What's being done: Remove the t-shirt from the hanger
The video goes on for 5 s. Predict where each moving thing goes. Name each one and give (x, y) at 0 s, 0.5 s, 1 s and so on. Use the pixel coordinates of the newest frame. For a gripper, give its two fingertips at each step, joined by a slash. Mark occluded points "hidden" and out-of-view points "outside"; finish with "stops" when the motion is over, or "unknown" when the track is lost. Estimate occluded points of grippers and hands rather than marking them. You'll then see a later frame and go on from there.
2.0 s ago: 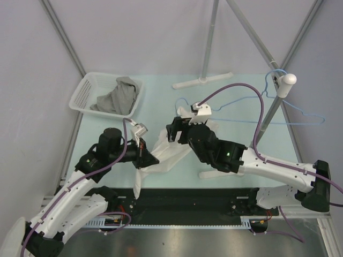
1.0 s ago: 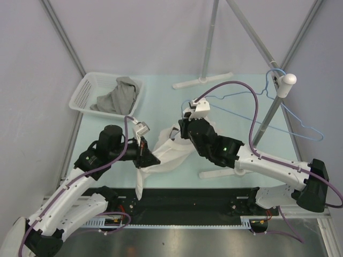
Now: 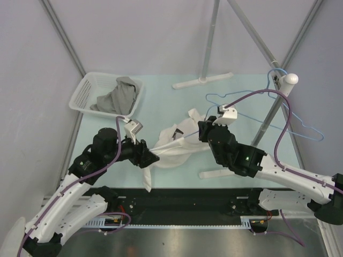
white t-shirt: (178, 146) (178, 146) (178, 146) (178, 147) (176, 146) (168, 145) (161, 145) (162, 147) (165, 147) (169, 144) (172, 145)
blue wire hanger: (195, 135) (196, 134) (197, 135) (197, 135) (196, 136) (198, 137) (197, 139) (197, 142) (186, 147) (181, 148) (179, 148)
robot's left gripper: (151, 151)/(159, 158) (149, 151)/(157, 158) (145, 153)/(155, 160) (148, 159)/(156, 166) (149, 160)/(149, 160) (125, 142)/(125, 142) (108, 145)/(108, 145) (106, 147)/(106, 147) (146, 135)/(146, 135) (148, 113)/(164, 118) (161, 145)/(168, 158)
robot's right gripper: (201, 122)/(202, 122) (203, 122)/(204, 122) (203, 122)/(204, 122) (203, 122)/(204, 123) (203, 123)/(203, 123) (207, 125)/(207, 125) (207, 126)/(208, 126) (207, 125)/(208, 126) (193, 126)/(193, 126) (188, 128)/(189, 128) (185, 128)/(186, 128)

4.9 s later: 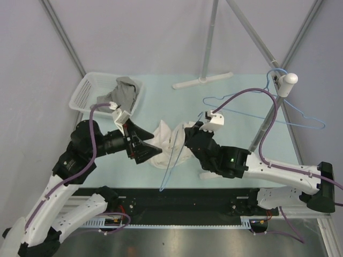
blue wire hanger: (180, 149) (175, 146) (168, 140) (155, 138) (168, 90) (208, 77) (240, 89) (250, 95) (251, 97) (250, 97) (261, 99)
robot's left gripper: (155, 136)/(163, 149) (161, 158)/(172, 170) (161, 160)/(161, 160) (138, 154)/(138, 154) (143, 121)/(143, 121) (178, 89)/(178, 89) (205, 98)/(205, 98) (212, 101)/(212, 101) (212, 102)/(212, 102) (211, 103)/(211, 103) (186, 83)/(192, 98)
robot's right gripper: (187, 128)/(188, 128) (183, 125)/(184, 125) (184, 127)/(185, 127) (170, 145)/(188, 141) (168, 170)/(184, 161) (170, 170)/(187, 161) (174, 166)/(191, 158) (175, 165)/(193, 157) (176, 165)/(193, 157) stops

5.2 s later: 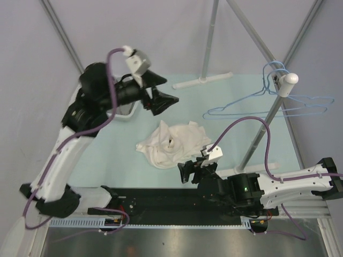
white t-shirt: (173, 145) (173, 145) (173, 145) (175, 145) (177, 145) (177, 146) (174, 145) (161, 123) (127, 89) (88, 61) (104, 73)
blue wire hanger: (266, 100) (262, 97) (264, 99) (259, 98) (260, 98) (258, 97) (260, 98) (260, 98) (259, 98) (259, 97) (256, 97)
robot's left gripper: (167, 81)/(178, 98) (141, 137)/(157, 140) (150, 147)/(166, 146) (164, 141)/(180, 140) (173, 146)/(189, 144) (177, 146)/(177, 146) (166, 147)/(166, 147) (144, 104)/(144, 104) (104, 37)/(104, 37) outside (98, 15)/(98, 15)
robot's right gripper: (179, 163)/(196, 158) (184, 160)/(202, 156) (186, 160)/(203, 157) (186, 160)/(203, 157) (187, 160)/(204, 158) (187, 160)/(204, 158) (191, 160)/(207, 159) (192, 159)/(209, 157) (191, 159)/(208, 157) (188, 160)/(205, 158) (185, 161)/(202, 159)

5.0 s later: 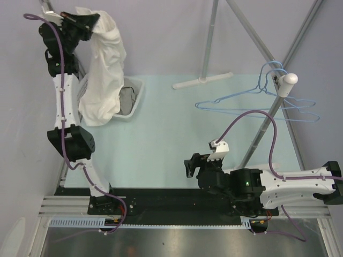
white t-shirt: (104, 72) (115, 97) (116, 100) (113, 98) (108, 98) (108, 100) (108, 100) (107, 100) (107, 99) (107, 99) (112, 95)
robot's left gripper: (98, 15)/(98, 15) (108, 75)/(108, 75) (98, 94)/(98, 94) (91, 83)/(91, 83) (82, 80)/(82, 80) (90, 90)/(93, 80) (83, 112)/(89, 96) (85, 129)/(88, 115) (88, 121)/(89, 117) (84, 113)/(84, 113) (101, 84)/(101, 84)
robot's right gripper: (185, 161)/(202, 159) (184, 161)/(201, 159) (185, 160)/(201, 158) (184, 160)/(200, 158) (182, 161)/(198, 159) (179, 161)/(195, 159) stops

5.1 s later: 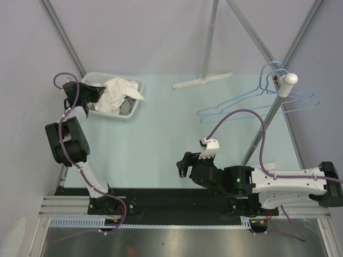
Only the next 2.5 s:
robot's left gripper: (104, 88)/(104, 88) (100, 100)/(103, 92) (125, 104)/(130, 93) (167, 141)/(174, 141) (168, 167)/(168, 174) (164, 174)/(163, 183)
robot's right gripper: (178, 163)/(194, 161) (179, 162)/(195, 160) (183, 161)/(199, 160) (185, 168)/(199, 163) (188, 173)/(198, 168) (190, 169)/(198, 166)

